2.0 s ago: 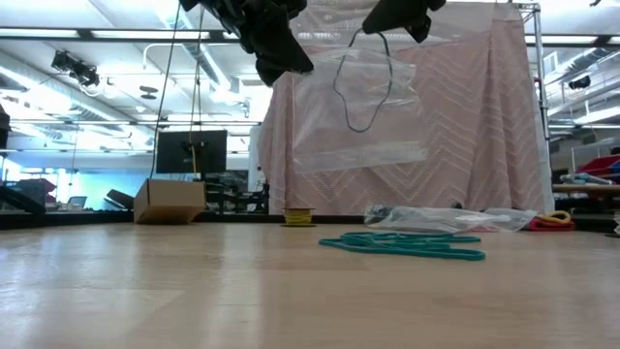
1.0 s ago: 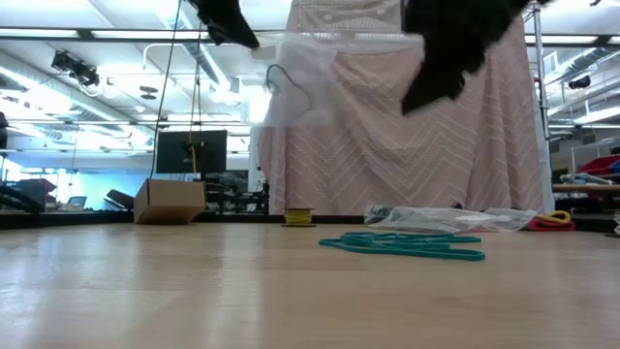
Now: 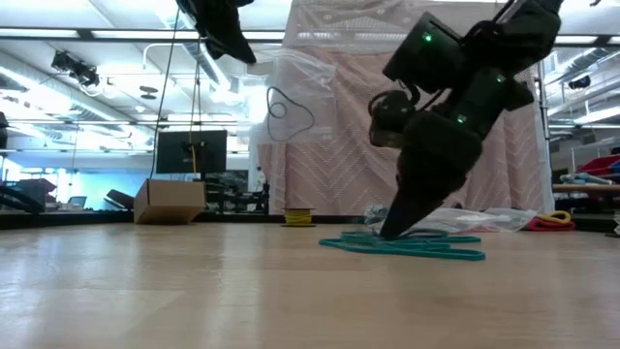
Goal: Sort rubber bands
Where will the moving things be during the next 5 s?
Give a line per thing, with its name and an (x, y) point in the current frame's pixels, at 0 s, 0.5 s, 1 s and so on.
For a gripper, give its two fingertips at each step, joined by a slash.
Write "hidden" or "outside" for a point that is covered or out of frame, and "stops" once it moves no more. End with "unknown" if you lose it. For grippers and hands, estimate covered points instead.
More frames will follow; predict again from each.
clear plastic zip bag: (291, 95) (291, 95) (320, 109) (352, 115) stops
teal rubber band: (289, 113) (290, 113) (321, 128) (354, 139) stops
teal rubber band: (382, 243) (376, 131) (356, 43) (366, 14) (355, 18) (350, 23) (350, 23) (347, 23) (349, 23) stops
robot's left gripper: (254, 64)/(254, 62) (255, 64)/(255, 62) (275, 72)/(274, 70) (309, 80)/(309, 78) stops
robot's right gripper: (387, 242)/(387, 243) (368, 86)/(368, 86) outside outside outside outside outside outside outside outside outside

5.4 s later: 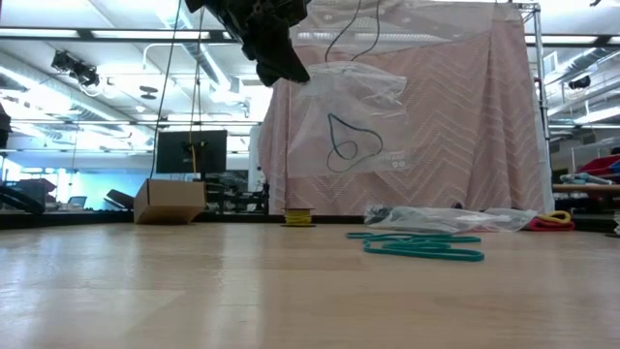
clear plastic zip bag: (349, 119) (346, 121) (341, 125) (354, 113) (360, 92) (329, 75) (260, 69) (262, 72) (265, 76) (299, 91) (343, 107)
teal rubber band: (353, 142) (351, 145) (344, 150) (359, 137) (366, 114) (333, 98) (260, 96) (263, 101) (266, 105) (302, 121) (345, 140)
teal rubber band: (355, 24) (358, 26) (377, 34) (378, 44) (376, 65) (337, 84) (263, 98) (268, 101) (272, 105) (309, 120) (352, 138)
teal rubber band: (398, 237) (398, 237) (398, 237) (398, 237) (398, 237) (398, 237) (398, 233) (396, 215) (395, 198) (373, 105) (347, 3)
robot's left gripper: (306, 82)/(306, 81) (305, 84)/(304, 82) (300, 87)/(299, 85) (310, 77)/(310, 75) (328, 57)/(328, 54) (301, 39)/(301, 38) (225, 42)/(226, 41) (219, 32)/(219, 31) (219, 50)/(219, 48) (253, 63)/(254, 61) (299, 74)/(299, 72)
robot's right gripper: outside outside outside outside outside outside/(374, 1) (382, 68)/(384, 81) (402, 192)/(399, 198) (412, 225)/(412, 225) (375, 10)/(375, 10) outside

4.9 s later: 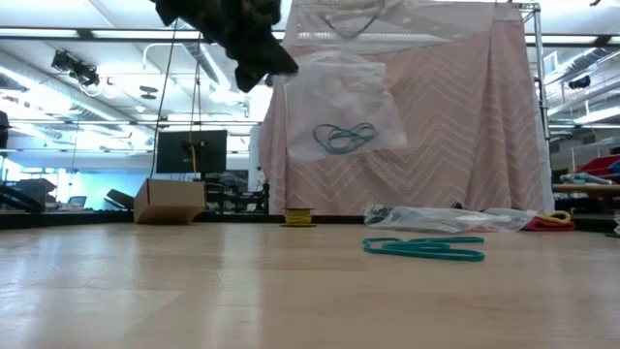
clear plastic zip bag: (342, 107) (345, 111) (349, 108) (350, 105) (350, 105) (350, 104) (350, 104) (340, 111) (293, 88) (260, 61) (262, 71)
teal rubber band: (344, 139) (348, 143) (351, 142) (351, 139) (352, 139) (352, 138) (352, 138) (338, 147) (290, 122) (257, 95) (259, 105)
teal rubber band: (351, 137) (356, 142) (357, 139) (359, 136) (359, 136) (359, 135) (359, 135) (347, 146) (297, 121) (262, 95) (264, 105)
teal rubber band: (349, 2) (338, 5) (340, 4) (329, 2) (332, 4) (340, 13) (335, 57) (337, 95) (291, 98) (258, 77) (261, 87)
teal rubber band: (433, 243) (433, 243) (433, 243) (433, 243) (433, 243) (433, 243) (433, 243) (433, 243) (433, 243) (433, 243) (417, 191)
robot's left gripper: (295, 73)/(296, 70) (300, 74)/(300, 72) (302, 72)/(302, 70) (302, 71)/(302, 69) (301, 70)/(302, 67) (302, 69)/(302, 66) (302, 69)/(302, 66) (290, 79)/(290, 77) (258, 58)/(258, 56) (221, 21)/(222, 20) (227, 35)/(227, 34)
robot's right gripper: outside outside outside outside outside outside (345, 27)/(345, 27) (343, 35)/(343, 37) (395, 58)/(393, 69) (457, 190)/(444, 193) (456, 248)/(456, 247)

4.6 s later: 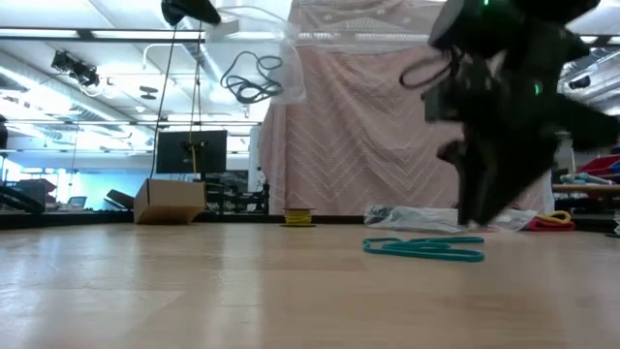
clear plastic zip bag: (255, 56) (263, 74) (286, 98) (313, 112) (323, 112) (322, 112) (322, 112) hidden hidden (237, 5) (255, 18)
teal rubber band: (251, 90) (261, 108) (280, 133) (309, 148) (324, 149) (323, 150) (323, 150) hidden hidden (237, 34) (255, 51)
teal rubber band: (257, 90) (266, 108) (285, 134) (314, 149) (329, 150) (328, 151) (327, 151) hidden hidden (242, 34) (260, 51)
teal rubber band: (253, 72) (263, 91) (282, 116) (311, 129) (326, 130) (325, 131) (325, 131) hidden hidden (240, 20) (259, 41)
teal rubber band: (433, 243) (413, 178) (376, 76) (345, 18) (340, 36) (342, 67) (343, 92) hidden hidden (249, 14) (271, 30)
robot's left gripper: (220, 24)/(220, 23) (229, 36)/(229, 35) (250, 63)/(250, 61) (287, 76)/(287, 75) (293, 70)/(293, 69) (293, 70)/(293, 69) (285, 77)/(285, 76) (267, 66)/(267, 64) outside outside outside
robot's right gripper: (471, 220)/(457, 220) (445, 225)/(445, 225) (379, 19)/(379, 19) outside outside (341, 24)/(341, 24) (342, 44)/(342, 51) (352, 47)/(351, 57) (362, 106)/(361, 115) (379, 135)/(378, 144) (378, 138)/(376, 145)

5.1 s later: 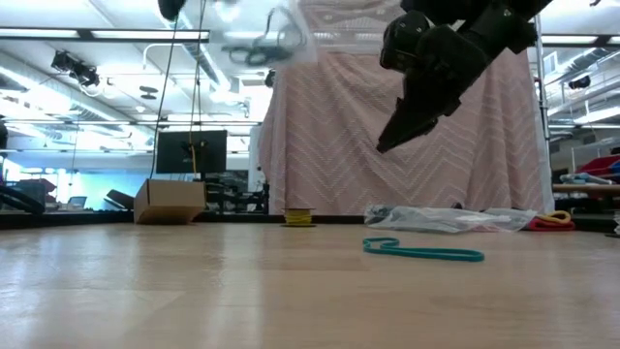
clear plastic zip bag: (260, 21) (268, 53) (268, 52) (268, 51) (268, 51) (268, 51) (266, 55) (266, 57) (269, 67) (295, 107) (319, 107)
teal rubber band: (260, 55) (270, 88) (269, 88) (268, 87) (269, 88) (269, 88) (267, 92) (268, 95) (270, 104) (292, 145) (318, 146)
teal rubber band: (264, 55) (275, 87) (274, 87) (273, 86) (274, 87) (274, 87) (271, 91) (272, 94) (275, 103) (297, 144) (324, 144)
teal rubber band: (263, 46) (274, 75) (273, 74) (272, 74) (273, 75) (273, 75) (271, 78) (272, 81) (275, 91) (296, 132) (324, 130)
teal rubber band: (276, 34) (289, 64) (287, 63) (286, 63) (287, 64) (287, 64) (284, 67) (284, 70) (287, 81) (307, 122) (335, 120)
teal rubber band: (423, 250) (423, 250) (426, 250) (415, 245) (404, 241) (401, 239) (397, 225) (383, 149) (368, 70) (364, 15) (353, 17)
robot's left gripper: outside (230, 25)/(231, 23) (233, 23)/(233, 20) (233, 22)/(233, 20) (233, 23)/(233, 21) (232, 23)/(232, 21) (230, 25)/(230, 23) (230, 25)/(230, 23) (234, 34)/(234, 32) (254, 77)/(254, 75) (283, 70)/(283, 68)
robot's right gripper: (379, 141)/(377, 148) (399, 173)/(392, 177) (379, 238)/(372, 239) (385, 246)/(385, 246) (361, 206)/(362, 207) (385, 244)/(383, 241) (378, 230)/(378, 230) (356, 113)/(356, 113) (363, 28)/(363, 28) outside outside

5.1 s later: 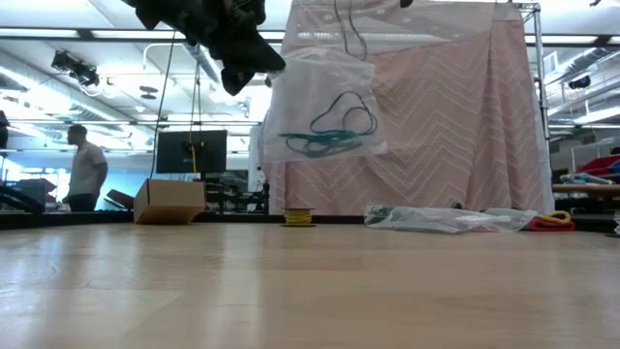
clear plastic zip bag: (324, 106) (323, 105) (335, 90) (333, 89) (329, 93) (313, 106) (313, 111) (317, 127) (326, 130) (327, 115) (330, 111)
teal rubber band: (324, 144) (322, 143) (336, 128) (333, 128) (328, 131) (305, 147) (300, 150) (314, 170) (323, 172) (324, 154) (327, 145)
teal rubber band: (329, 142) (327, 142) (342, 126) (339, 126) (334, 129) (312, 146) (306, 149) (321, 169) (330, 171) (330, 153) (334, 144)
teal rubber band: (329, 127) (327, 126) (340, 111) (338, 111) (334, 116) (313, 133) (307, 137) (322, 155) (331, 157) (331, 140) (335, 133)
teal rubber band: (341, 117) (339, 116) (350, 101) (348, 103) (347, 114) (330, 133) (325, 138) (344, 155) (351, 155) (350, 140) (353, 134)
teal rubber band: (351, 20) (327, 23) (340, 41) (338, 63) (334, 113) (312, 134) (305, 136) (318, 156) (329, 160) (329, 144) (334, 137)
robot's left gripper: (284, 70)/(284, 67) (284, 69)/(284, 67) (292, 58)/(292, 55) (293, 57)/(293, 54) (292, 57)/(292, 54) (282, 66)/(282, 64) (275, 64)/(274, 61) (283, 74)/(283, 71) (288, 77)/(288, 72) (286, 79)/(286, 64) (282, 63)/(282, 57)
robot's right gripper: outside outside outside (339, 19)/(339, 19) (326, 37)/(328, 45) (324, 24)/(324, 40) (304, 47)/(304, 62) (292, 60)/(291, 77) (302, 79)/(302, 79) (304, 70)/(304, 70) (312, 65)/(312, 65)

